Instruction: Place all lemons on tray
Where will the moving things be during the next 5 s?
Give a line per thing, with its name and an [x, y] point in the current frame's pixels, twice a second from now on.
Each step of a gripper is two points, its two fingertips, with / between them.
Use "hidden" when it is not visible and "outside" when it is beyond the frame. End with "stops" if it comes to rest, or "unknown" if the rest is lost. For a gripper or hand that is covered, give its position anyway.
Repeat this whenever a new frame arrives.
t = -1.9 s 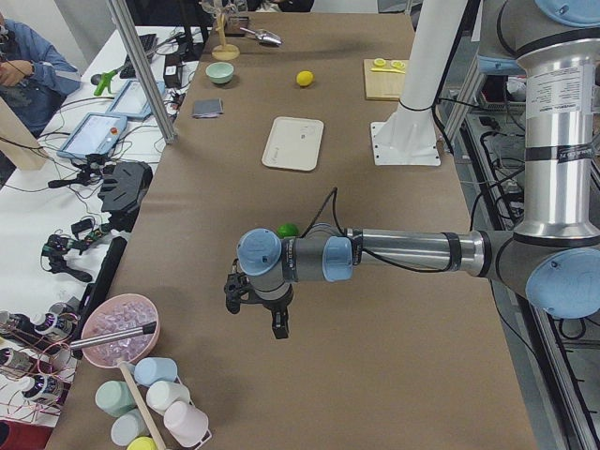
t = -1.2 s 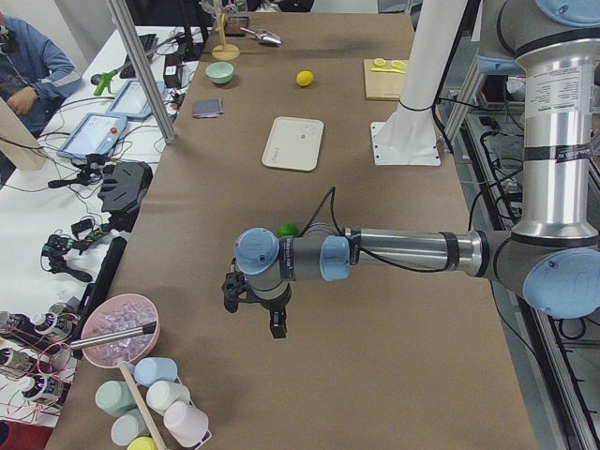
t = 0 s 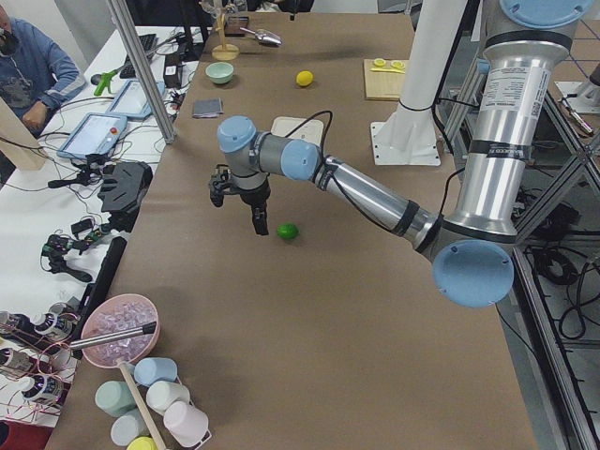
green lime: [288, 232] [288, 232] [288, 232] [288, 232] [288, 232] [288, 232] [288, 227] [287, 220] [276, 200] [276, 177] [276, 154]
left gripper: [262, 235]/[263, 228] [268, 228]/[270, 220] [275, 220]/[277, 213] [279, 224]/[281, 217] [282, 231]/[284, 224] [284, 239]/[286, 230] [285, 235]/[287, 227] [283, 226]/[285, 219] [271, 207]/[273, 199] [272, 183]/[274, 176] [274, 159]/[276, 153]
right gripper: [292, 21]/[292, 17] [293, 39]/[294, 35] [294, 58]/[295, 53] [298, 66]/[299, 61] [303, 72]/[304, 68] [308, 79]/[309, 74] [310, 81]/[311, 76] [311, 82]/[312, 77] [308, 84]/[309, 78] [297, 87]/[298, 82] [286, 91]/[287, 85]

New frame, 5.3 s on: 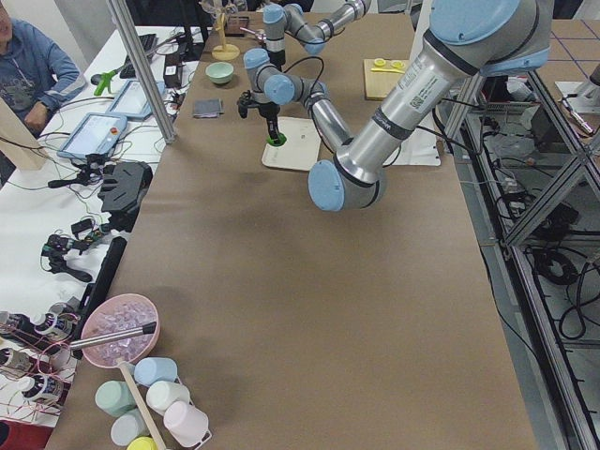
green lime: [277, 140] [281, 146] [285, 152] [287, 155] [287, 155] hidden hidden [287, 155] stops
left gripper: [275, 143]/[277, 138] [279, 150]/[281, 144] [284, 156]/[286, 149] [284, 159]/[286, 151] [275, 174]/[277, 167] [261, 208]/[263, 201] [260, 251]/[262, 243] [270, 301]/[272, 292] [274, 331]/[276, 322] [277, 359]/[279, 350] [277, 358]/[279, 349]
right gripper: [279, 93]/[280, 87] [282, 105]/[283, 99] [285, 116]/[286, 111] [287, 122]/[288, 116] [281, 111]/[283, 105] [268, 87]/[273, 82] outside outside outside outside outside

